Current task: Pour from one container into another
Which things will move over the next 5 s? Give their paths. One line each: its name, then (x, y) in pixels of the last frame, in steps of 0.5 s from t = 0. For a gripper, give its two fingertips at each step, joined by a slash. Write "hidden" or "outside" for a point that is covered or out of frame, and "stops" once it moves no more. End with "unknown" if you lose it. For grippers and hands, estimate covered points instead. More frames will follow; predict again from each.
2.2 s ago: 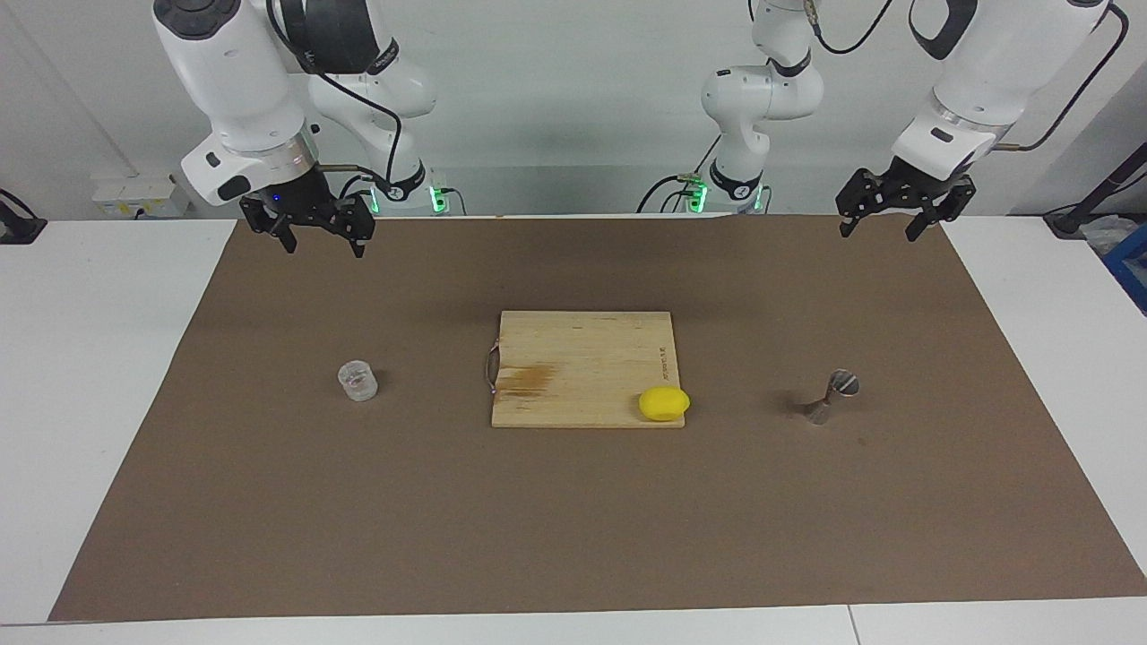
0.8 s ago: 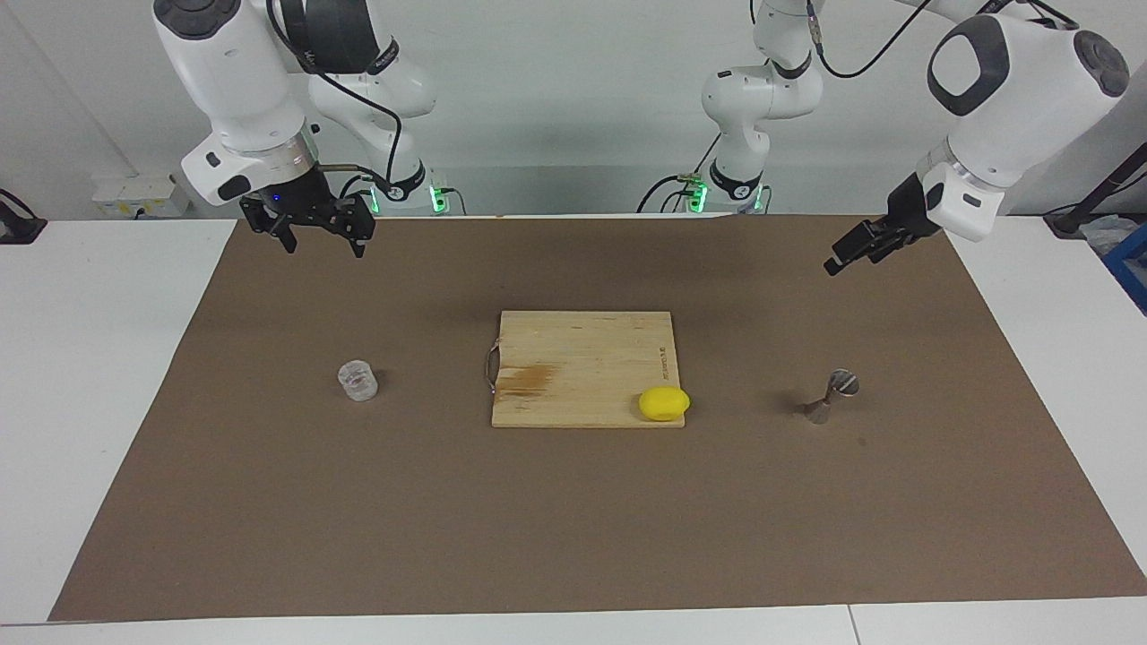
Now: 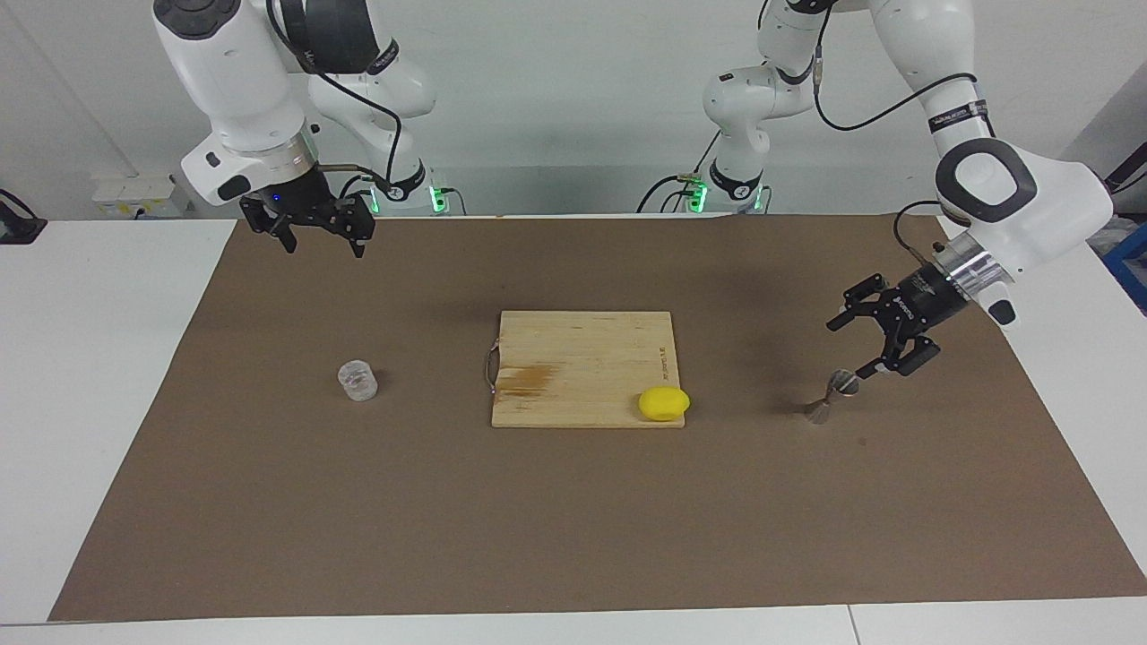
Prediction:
metal jigger: (832, 396) (832, 396) (832, 396) (832, 396) (830, 396) (823, 396) (736, 382) (647, 370) (569, 368) (534, 358) (530, 357)
robot's left gripper: (863, 374)/(834, 331) (886, 405)/(845, 362) (876, 406)/(836, 364) (868, 405)/(830, 365) (858, 403)/(830, 372) (845, 398)/(825, 375) (774, 378)/(758, 351) (657, 371)/(643, 343) (570, 366)/(555, 343) (536, 357)/(522, 334) (531, 357)/(518, 335)

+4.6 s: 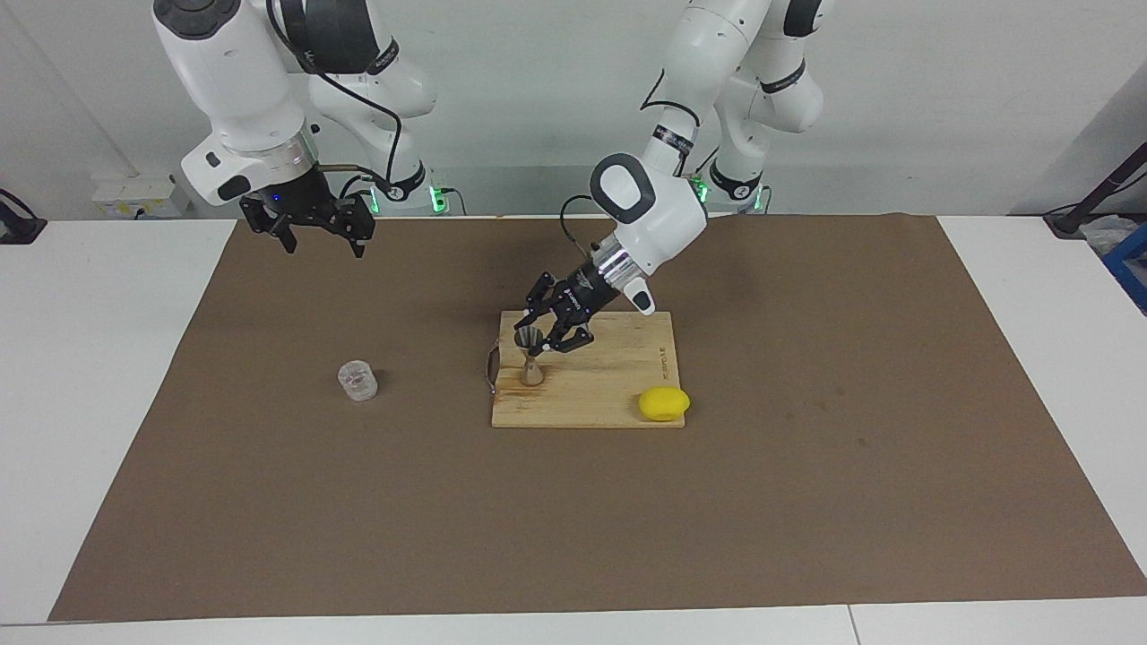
robot's left gripper: (530, 356)/(517, 334) (534, 359)/(518, 332) (535, 358)/(512, 318) (571, 349)/(551, 310) (679, 372)/(660, 342) (791, 373)/(789, 344) (821, 344)/(860, 329) (833, 266)/(892, 267) (847, 219)/(911, 223) stops
robot's right gripper: (295, 248)/(358, 252) (288, 256)/(349, 261) (284, 270)/(336, 287) (295, 303)/(326, 332) (311, 343)/(321, 382) (330, 367)/(327, 411) (333, 378)/(330, 420) (350, 369)/(349, 410) (358, 365)/(360, 403) (362, 373)/(364, 394) (367, 368)/(368, 390)

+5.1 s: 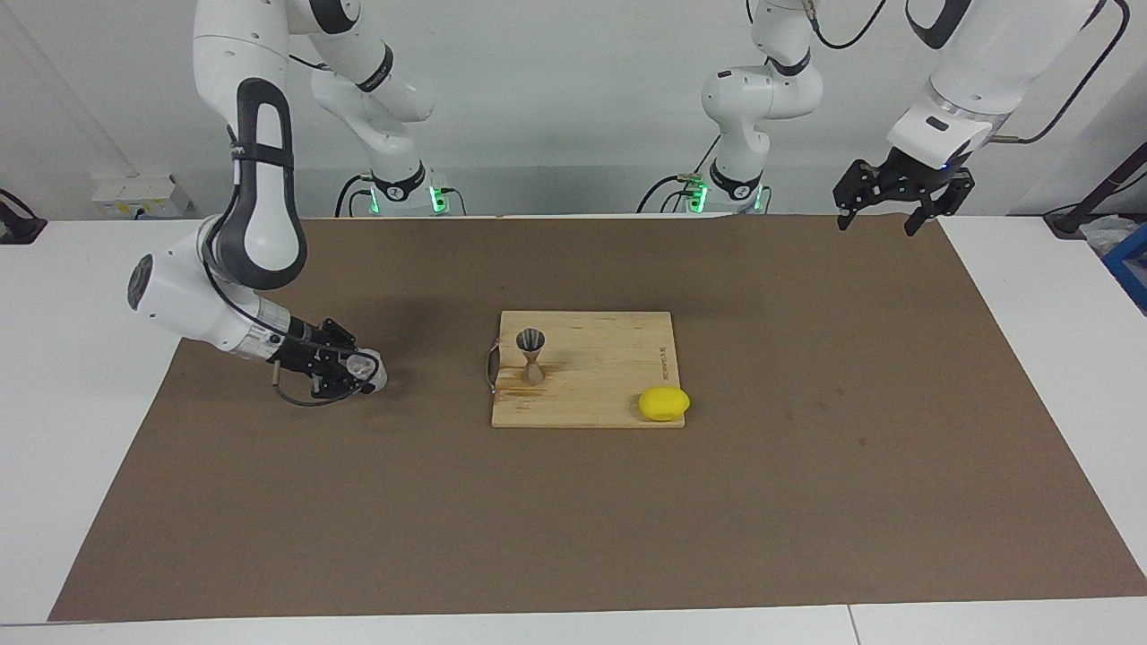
small clear glass: (367, 371) (418, 365) (461, 359) (500, 351) (500, 353) (502, 353) (500, 351) stops
robot's right gripper: (372, 366)/(372, 389) (423, 363)/(423, 387) (465, 357)/(468, 381) (489, 352)/(495, 375) (491, 351)/(499, 373) (498, 349)/(508, 370) (487, 350)/(501, 370) (490, 346)/(506, 366) stops

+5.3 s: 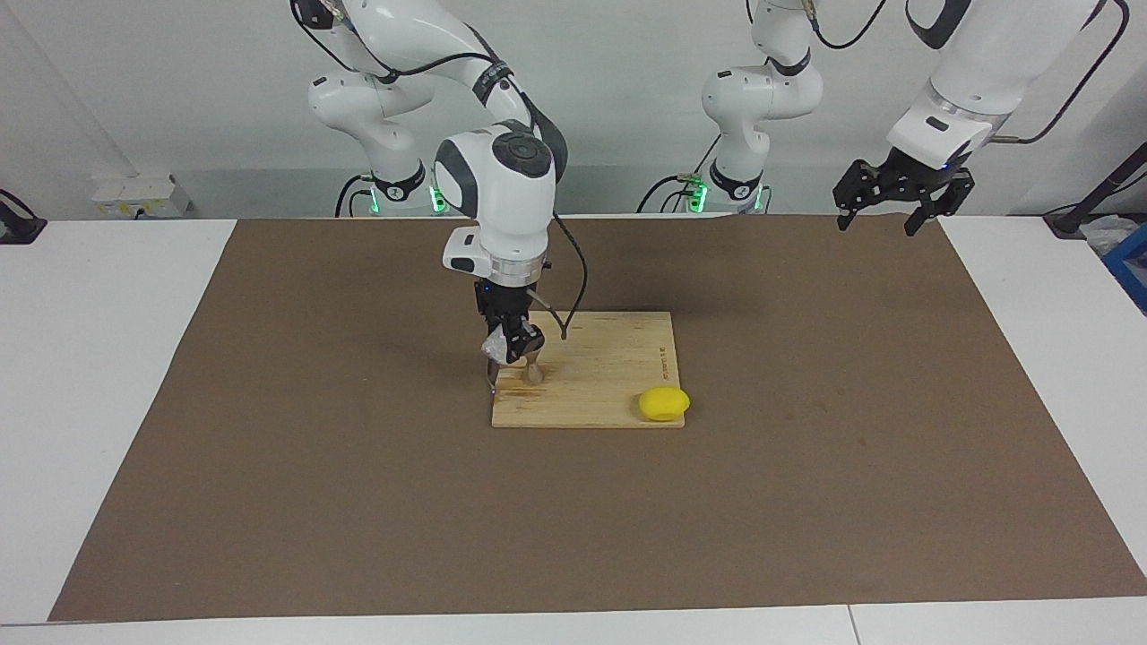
small clear glass: (502, 342) (486, 348) (443, 357) (394, 365) (378, 370) (361, 375) (349, 378) stops
robot's right gripper: (495, 341)/(511, 360) (490, 342)/(501, 363) (436, 358)/(440, 381) (385, 362)/(385, 386) (359, 374)/(357, 396) (353, 371)/(349, 400) (324, 357)/(316, 398) (309, 325)/(315, 359) (315, 325)/(358, 342) (283, 305)/(339, 316) (266, 279)/(327, 288)

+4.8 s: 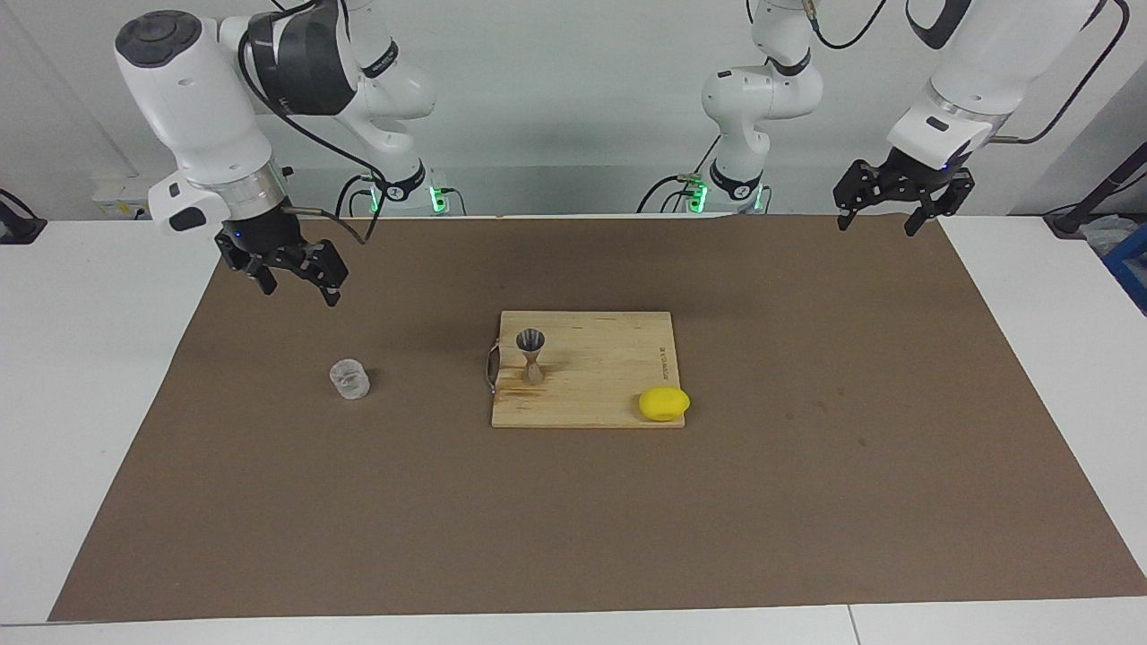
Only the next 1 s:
robot's right gripper: (273, 290)/(332, 301) (268, 268)/(330, 274) (276, 263)/(338, 268)

